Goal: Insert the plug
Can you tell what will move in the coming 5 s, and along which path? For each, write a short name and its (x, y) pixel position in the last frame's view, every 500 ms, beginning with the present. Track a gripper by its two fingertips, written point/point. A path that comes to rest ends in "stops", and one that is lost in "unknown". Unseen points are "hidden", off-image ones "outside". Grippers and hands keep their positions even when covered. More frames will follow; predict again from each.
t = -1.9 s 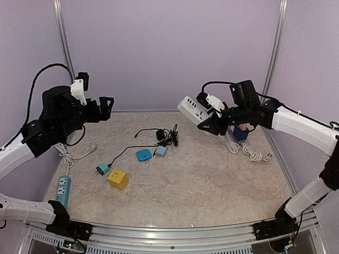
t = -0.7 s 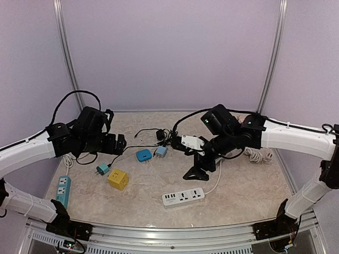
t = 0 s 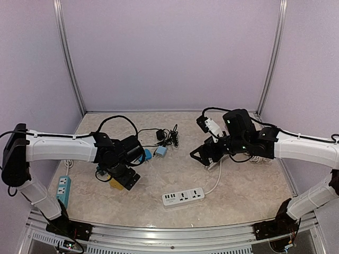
yellow cube socket: (118, 179) (118, 179) (119, 179) (120, 179) (135, 151) (153, 136) (157, 129) (158, 133) (176, 140) (195, 156) (205, 178)
robot's left gripper: (116, 171)/(133, 184) (118, 163)/(119, 186) (119, 167)/(116, 188) (121, 172)/(121, 185) (131, 142)/(137, 155) (147, 128)/(157, 145) (153, 121)/(165, 137) (153, 126)/(165, 141) (144, 119)/(161, 145) (161, 170)/(171, 192) (169, 189)/(173, 209)
robot's right gripper: (191, 155)/(205, 143) (185, 153)/(198, 140) (184, 155)/(197, 143) (184, 156)/(196, 144) (188, 142)/(203, 132) (180, 105)/(198, 106) (152, 137)/(172, 131) (151, 136)/(163, 131) (169, 136)/(179, 129) (195, 159)/(193, 147) (210, 187)/(206, 175)

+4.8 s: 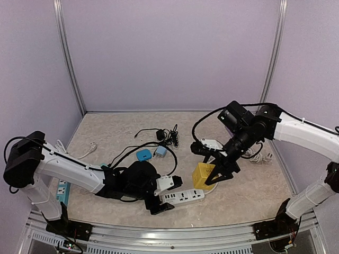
white power strip: (183, 197) (182, 194) (182, 193) (182, 193) (182, 192) (180, 191) (178, 188) stops
yellow cube socket: (204, 176) (207, 182) (202, 184) (198, 186) (195, 187) (193, 186) (191, 184) stops
robot's left gripper: (167, 187)/(173, 208) (165, 188)/(169, 202) (162, 183)/(166, 201) (161, 181)/(165, 200) (155, 178)/(160, 196) (144, 154)/(155, 171) (110, 130)/(132, 135) (97, 156)/(114, 156) (98, 167)/(114, 170) (104, 170)/(110, 171) (117, 147)/(125, 151)
robot's right gripper: (207, 182)/(203, 170) (209, 189)/(205, 175) (200, 190)/(197, 178) (196, 192)/(193, 180) (196, 195)/(194, 184) (194, 195)/(193, 174) (186, 162)/(189, 135) (180, 139)/(194, 118) (179, 145)/(192, 125) (177, 149)/(190, 130) (174, 127)/(188, 120)

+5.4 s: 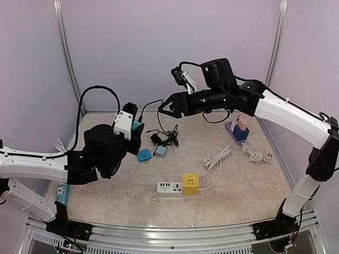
teal plug with black cable: (137, 126) (149, 130) (149, 128) (169, 155) (171, 161) (174, 162) (174, 163) (176, 127) (183, 56) hidden (172, 153)
robot's left gripper: (132, 121)/(142, 125) (145, 122)/(156, 127) (149, 120)/(156, 128) (172, 154)/(174, 164) (174, 157)/(175, 168) (177, 157)/(177, 168) (178, 158)/(178, 168) (165, 138)/(170, 165) (109, 98)/(130, 114) (115, 125)/(135, 140) (134, 144)/(150, 163)
robot's right gripper: (159, 110)/(170, 108) (148, 125)/(157, 121) (191, 136)/(190, 119) (208, 143)/(201, 108) (195, 149)/(185, 123) (184, 167)/(171, 148) (175, 168)/(170, 163) (172, 156)/(169, 150) (195, 52)/(200, 49) (190, 120)/(194, 117) (167, 160)/(170, 157)

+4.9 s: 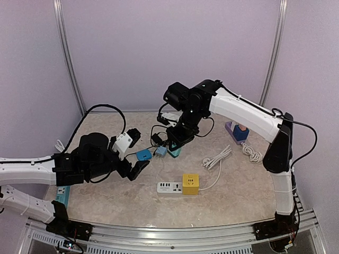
teal plug with black cable: (174, 151) (166, 159) (161, 164) (162, 165) (163, 165) (161, 163) (159, 162) (158, 158) (156, 157) stops
robot's left gripper: (131, 144)/(148, 162) (134, 166)/(143, 185) (151, 168)/(156, 184) (157, 162)/(159, 171) (159, 164)/(161, 170) (155, 161)/(158, 171) (156, 164)/(157, 168) (154, 160)/(155, 165) (153, 158)/(154, 163) stops
robot's right gripper: (172, 149)/(176, 147) (163, 170)/(164, 166) (161, 165)/(160, 160) (161, 166)/(161, 160) (163, 166)/(163, 161) (159, 165)/(159, 159) (159, 165)/(159, 160) (159, 170)/(157, 147) (166, 158)/(164, 135) (157, 159)/(155, 143) (154, 161)/(152, 149)

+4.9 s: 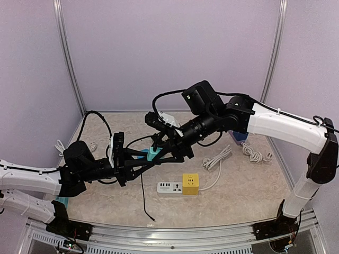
teal plug with black cable: (155, 156) (155, 156) (155, 156) (162, 157) (169, 174) (171, 180) (173, 181) (176, 181) (175, 178) stops
robot's left gripper: (152, 156)/(153, 162) (152, 156)/(153, 162) (152, 157)/(153, 162) (150, 153)/(155, 172) (143, 162)/(150, 181) (150, 177)/(155, 189) (159, 175)/(162, 188) (167, 176)/(169, 187) (169, 177)/(171, 189) (170, 173)/(171, 183) (171, 173)/(172, 183)
robot's right gripper: (154, 161)/(153, 149) (153, 160)/(152, 151) (154, 158)/(154, 153) (160, 158)/(160, 152) (168, 180)/(168, 175) (169, 185)/(169, 180) (172, 185)/(172, 180) (175, 185)/(175, 180) (175, 183)/(176, 178) (173, 179)/(173, 174) (173, 179)/(173, 174)

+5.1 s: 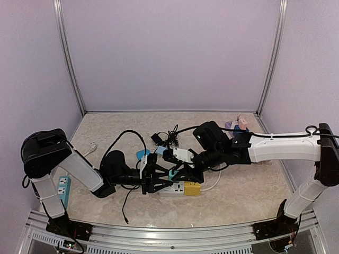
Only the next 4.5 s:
teal plug with black cable: (175, 176) (175, 175) (175, 176) (177, 171) (181, 162) (181, 155) (186, 132) (181, 138) (175, 159) (172, 165)
robot's left gripper: (172, 174)/(172, 183) (172, 176)/(173, 185) (173, 176)/(174, 185) (168, 167)/(169, 179) (165, 170)/(165, 171) (169, 165)/(171, 180) (146, 152)/(152, 169) (153, 156)/(158, 172) (165, 158)/(168, 172) (170, 163)/(171, 168)
robot's right gripper: (173, 179)/(173, 174) (174, 178)/(174, 173) (173, 179)/(174, 174) (176, 174)/(176, 169) (180, 164)/(181, 158) (180, 161)/(180, 155) (185, 131)/(188, 128) (179, 137)/(183, 135) (173, 159)/(175, 157) (170, 165)/(171, 161)

